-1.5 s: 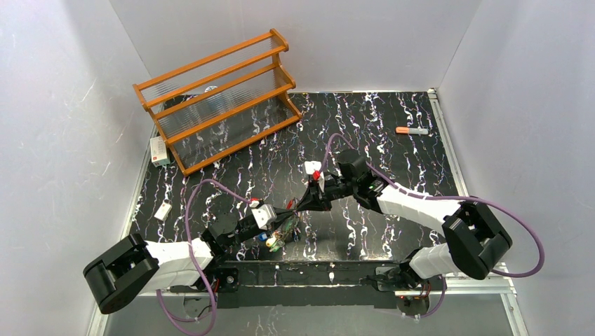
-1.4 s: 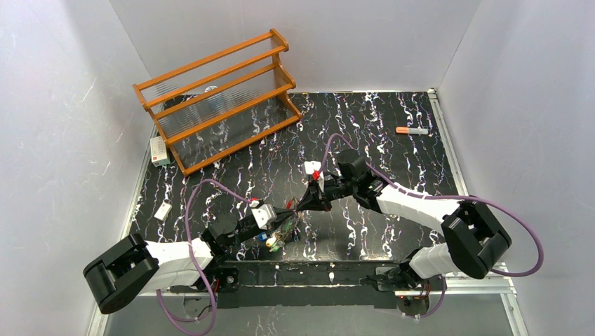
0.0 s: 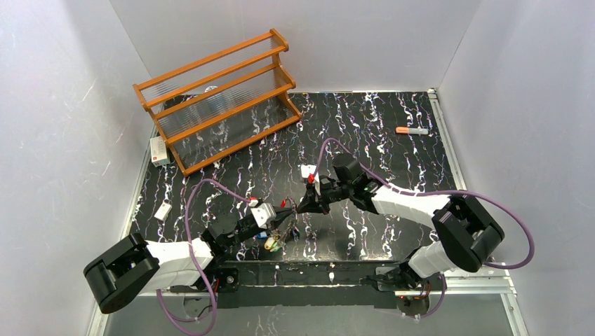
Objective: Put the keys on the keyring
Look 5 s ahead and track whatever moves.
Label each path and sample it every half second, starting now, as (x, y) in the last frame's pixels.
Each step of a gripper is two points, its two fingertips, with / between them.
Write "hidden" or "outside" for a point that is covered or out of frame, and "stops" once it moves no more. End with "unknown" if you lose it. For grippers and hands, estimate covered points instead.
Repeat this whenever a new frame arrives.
robot's left gripper: (294, 209)/(294, 209) (294, 208)/(294, 208) (294, 208)/(294, 208) (293, 209)/(293, 209) (293, 209)/(293, 209) (288, 202)/(295, 213) (295, 212)/(299, 221) (301, 219)/(302, 224) (303, 222)/(303, 222) (297, 216)/(297, 216) (296, 208)/(296, 208)
robot's right gripper: (297, 210)/(297, 210) (298, 215)/(298, 208) (296, 210)/(296, 203) (295, 211)/(295, 207) (293, 210)/(293, 210) (301, 214)/(301, 214) (305, 218)/(305, 218) (304, 223)/(304, 223) (303, 223)/(303, 222) (301, 213)/(302, 204) (300, 211)/(300, 205)

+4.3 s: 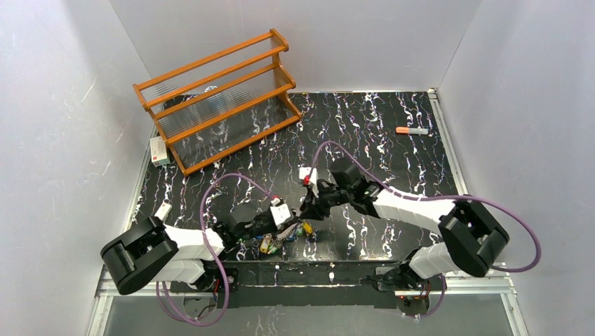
robot's left gripper: (300, 219)/(300, 219) (296, 209)/(296, 209) (297, 209)/(297, 209) (296, 209)/(296, 209) (292, 204)/(298, 216) (292, 210)/(297, 221) (302, 218)/(304, 223) (305, 221)/(305, 221) (301, 215)/(301, 215) (295, 208)/(295, 208) (296, 208)/(296, 208)
robot's right gripper: (299, 217)/(300, 209) (301, 211)/(301, 205) (299, 211)/(299, 208) (297, 208)/(297, 208) (301, 208)/(301, 208) (307, 221)/(307, 221) (306, 222)/(306, 222) (306, 222)/(306, 222) (303, 214)/(303, 202) (303, 209)/(302, 201) (301, 212)/(301, 207)

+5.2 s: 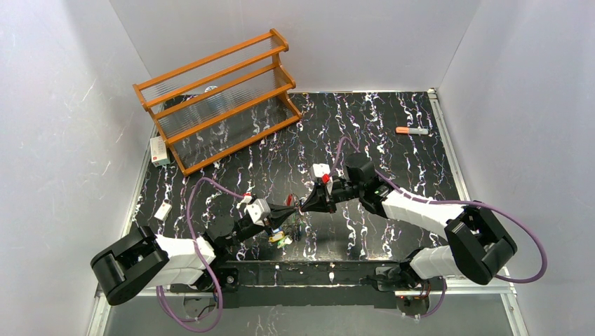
robot's left gripper: (296, 208)/(296, 208) (295, 207)/(295, 207) (295, 208)/(295, 208) (296, 207)/(296, 207) (296, 206)/(296, 206) (296, 206)/(296, 206) (296, 206)/(296, 207) (290, 205)/(297, 218) (299, 217)/(300, 222) stops
robot's right gripper: (301, 209)/(300, 208) (300, 208)/(300, 208) (298, 213)/(298, 213) (296, 211)/(295, 210) (299, 214)/(299, 207) (297, 212)/(297, 205) (297, 209)/(297, 209) (304, 215)/(304, 215) (304, 224)/(304, 224) stops

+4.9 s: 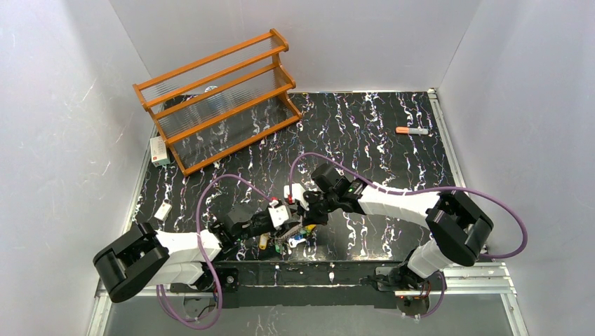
robot's left gripper: (298, 213)/(301, 221) (301, 223)/(301, 223) (300, 220)/(300, 220) (297, 211)/(297, 211) (296, 208)/(296, 208) (296, 207)/(296, 207) (297, 208)/(297, 208) (295, 210)/(299, 218) (300, 214)/(302, 221) (306, 222)/(306, 222) (302, 217)/(302, 217)
robot's right gripper: (302, 224)/(302, 224) (302, 223)/(302, 223) (302, 223)/(302, 214) (302, 213)/(302, 205) (302, 213)/(302, 204) (302, 211)/(302, 204) (298, 211)/(298, 210) (301, 210)/(301, 210) (307, 221)/(307, 221) (306, 223)/(306, 223) (306, 218)/(306, 211)

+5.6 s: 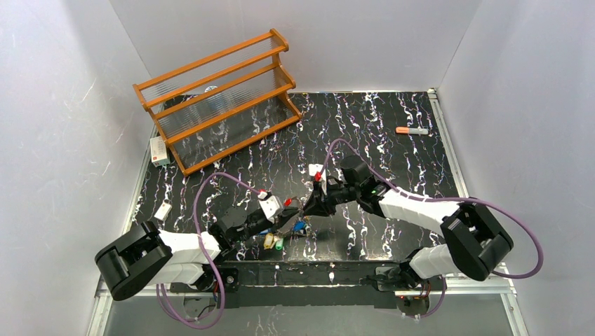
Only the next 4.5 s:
keyring with colored tagged keys: (284, 227) (283, 227) (283, 227) (282, 226) (278, 225) (277, 218) (277, 210) (276, 205) stops
robot's left gripper: (299, 210)/(299, 210) (298, 210)/(298, 210) (297, 209)/(297, 209) (294, 208)/(294, 208) (289, 200)/(289, 200) (281, 179)/(281, 179) (245, 163)/(267, 164) (208, 169)/(233, 164) (204, 185)/(229, 183) (206, 172)/(230, 170)
robot's right gripper: (303, 213)/(303, 209) (302, 215)/(302, 215) (298, 215)/(298, 215) (303, 218)/(305, 206) (305, 212)/(314, 187) (319, 197)/(332, 179) (345, 175)/(363, 166) (370, 168)/(395, 165) (372, 176)/(397, 175) (379, 171)/(404, 170)

